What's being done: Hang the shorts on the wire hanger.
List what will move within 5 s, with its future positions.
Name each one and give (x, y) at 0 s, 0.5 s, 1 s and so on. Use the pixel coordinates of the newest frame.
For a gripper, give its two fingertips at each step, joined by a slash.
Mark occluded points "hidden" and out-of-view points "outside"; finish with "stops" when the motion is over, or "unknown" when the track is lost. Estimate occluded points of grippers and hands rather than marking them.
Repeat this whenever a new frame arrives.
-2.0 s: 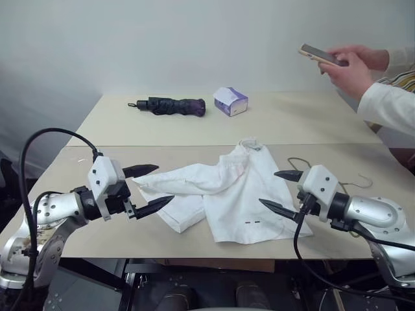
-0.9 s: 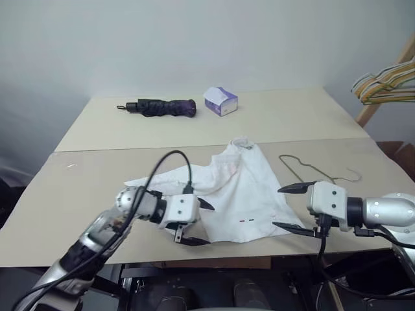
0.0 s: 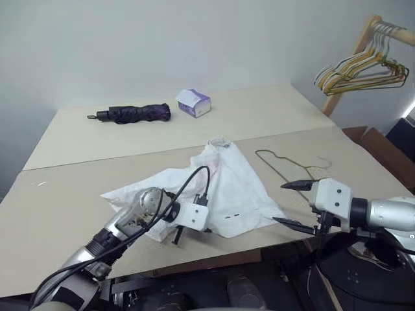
white shorts: (201, 191) (171, 180) (166, 180) (169, 178) (169, 177) (168, 175) (164, 175) (164, 182) (163, 184) (169, 184) (181, 188)
green wire hanger: (292, 174) (294, 174) (295, 174) (303, 178) (303, 178) (303, 178) (304, 179) (313, 183) (314, 185) (317, 186) (311, 183)
left gripper: (211, 228)/(211, 232) (142, 178)/(142, 181) (128, 163)/(131, 189) (166, 204)/(167, 229) (174, 224)/(174, 228) (162, 211)/(162, 215) (146, 202)/(147, 207) (123, 201)/(125, 208) (127, 203)/(129, 210) (129, 202)/(131, 209) (132, 199)/(133, 205)
right gripper: (281, 187)/(272, 218) (268, 185)/(261, 214) (257, 182)/(249, 211) (252, 184)/(244, 213) (250, 186)/(241, 215) (249, 182)/(238, 212) (237, 175)/(232, 203) (222, 173)/(228, 195) (216, 179)/(226, 193) (234, 190)/(237, 195) (255, 197)/(256, 204)

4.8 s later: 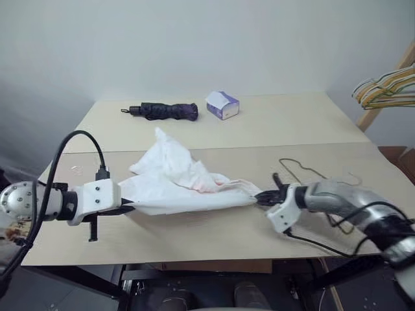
white shorts: (179, 184) (185, 194) (185, 91) (182, 68) (182, 137) (182, 184) (182, 206) (186, 215) (182, 218) (170, 222) (164, 225)
green wire hanger: (320, 188) (297, 176) (287, 172) (280, 170) (289, 173) (297, 176) (301, 177) (308, 180) (300, 177) (284, 172) (276, 169)
left gripper: (134, 202)/(136, 208) (130, 193)/(130, 201) outside (99, 27)/(101, 35) (102, 130)/(103, 137) (110, 230)/(111, 237) (129, 270)/(126, 285) (132, 233)/(127, 262) (169, 173)/(171, 202) (201, 156)/(206, 180) (203, 156)/(208, 181)
right gripper: (254, 196)/(256, 201) (257, 200)/(257, 208) outside (252, 80)/(251, 86) (242, 138)/(242, 144) (238, 190)/(241, 197) (247, 207)/(251, 218) (264, 211)/(267, 233) (302, 197)/(294, 215) (318, 191)/(308, 197) (312, 188)/(308, 192)

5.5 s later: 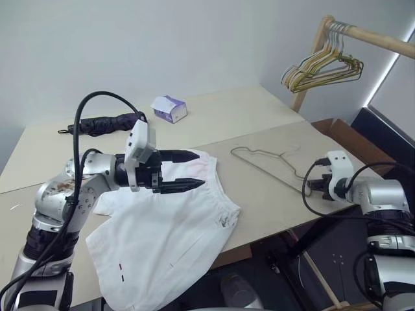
white shorts: (162, 226) (163, 226) (162, 226) (162, 226) (162, 226) (163, 226) (167, 224) (170, 222) (172, 221) (175, 220) (177, 220)
green wire hanger: (272, 165) (253, 128) (225, 123) (216, 125) (214, 123) (210, 135) (209, 165) (213, 167) (217, 168) (246, 173) (282, 178)
left gripper: (200, 156)/(206, 181) (181, 128)/(192, 149) (173, 132)/(182, 153) (177, 148)/(181, 164) (179, 157)/(182, 165) (176, 167)/(177, 171) (167, 179)/(169, 183) (172, 180)/(173, 184) (177, 181)/(178, 185) (172, 167)/(176, 182) (168, 149)/(176, 178)
right gripper: (307, 182)/(308, 186) (299, 135)/(298, 139) (279, 113)/(277, 117) (271, 110)/(269, 114) (271, 107)/(269, 111) (270, 120)/(267, 134) (268, 144)/(263, 179) (259, 165)/(256, 184) (250, 185)/(249, 190) (267, 200)/(265, 204) (288, 218)/(286, 221)

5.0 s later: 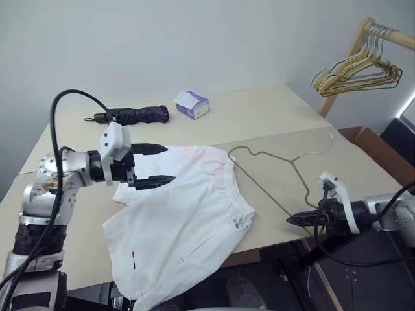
white shorts: (177, 220) (180, 218) (184, 217) (186, 216) (186, 215) (187, 215) (195, 208) (194, 205) (182, 209) (174, 217) (172, 218)
green wire hanger: (282, 178) (280, 190) (282, 188) (278, 185) (267, 175) (258, 172) (265, 153) (248, 137) (231, 144) (224, 151) (221, 146)
left gripper: (168, 149)/(176, 178) (167, 154)/(173, 185) (166, 156)/(172, 187) (166, 156)/(172, 187) (166, 153)/(173, 185) (166, 153)/(174, 185) (167, 151)/(175, 182) (163, 116)/(174, 148) (182, 131)/(180, 163) (190, 157)/(191, 167) (187, 161)/(189, 166)
right gripper: (288, 218)/(286, 221) (285, 224)/(284, 227) (287, 221)/(285, 224) (283, 219)/(282, 222) (277, 207)/(275, 210) (270, 202)/(268, 205) (278, 184)/(277, 188) (277, 161)/(276, 166) (268, 165)/(267, 169) (266, 170)/(265, 174) (291, 169)/(283, 179)

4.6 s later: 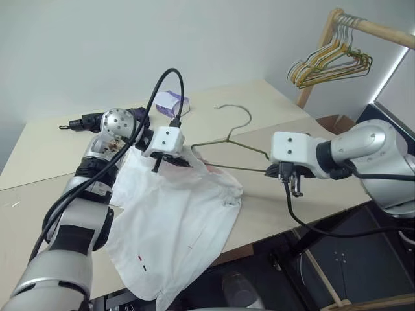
white shorts: (172, 218) (172, 218) (172, 218) (174, 220) (179, 222) (184, 224) (194, 224) (202, 225) (204, 222) (206, 220) (207, 213)
green wire hanger: (224, 152) (220, 144) (217, 136) (211, 141) (204, 153) (196, 165) (200, 165) (201, 166) (204, 174) (207, 181) (211, 173)
left gripper: (191, 162)/(193, 167) (186, 161)/(188, 165) (182, 160)/(184, 164) (176, 163)/(179, 167) (169, 170)/(172, 173) (163, 176)/(165, 179) (167, 178)/(169, 182) (168, 181)/(170, 184) (170, 181)/(171, 185) (171, 181)/(172, 185) (176, 175)/(177, 179)
right gripper: (266, 170)/(265, 175) (297, 168)/(288, 181) (329, 166)/(312, 186) (295, 182)/(283, 198) (268, 188)/(263, 198) (241, 193)/(243, 198) (252, 194)/(255, 199) (261, 194)/(263, 198) (259, 191)/(262, 195) (258, 188)/(261, 191) (265, 162)/(255, 180)

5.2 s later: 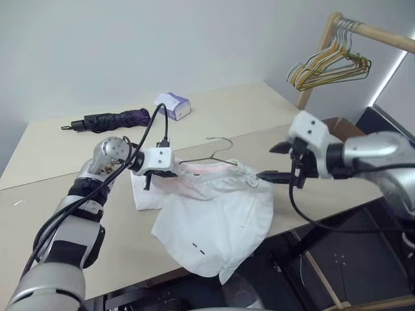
white shorts: (207, 211) (217, 206) (217, 207) (229, 205) (254, 199) (317, 177) (358, 175) (371, 185) (373, 190) (375, 194) (376, 196)
green wire hanger: (211, 168) (220, 163) (217, 163) (251, 159) (303, 155) (357, 148) hidden hidden hidden hidden hidden
left gripper: (176, 172)/(178, 176) (185, 168)/(187, 172) (182, 169)/(184, 172) (180, 134)/(190, 149) (185, 90)/(204, 115) (208, 63)/(230, 82) (211, 60)/(235, 79) (212, 62)/(235, 83) (212, 64)/(235, 86) (213, 66)/(235, 89) (210, 70)/(232, 93)
right gripper: (269, 151)/(256, 175) (250, 170)/(247, 183) (249, 176)/(248, 180) (270, 185)/(268, 188) (303, 187)/(302, 191) (362, 165)/(366, 172) (395, 152)/(407, 163) outside outside outside outside

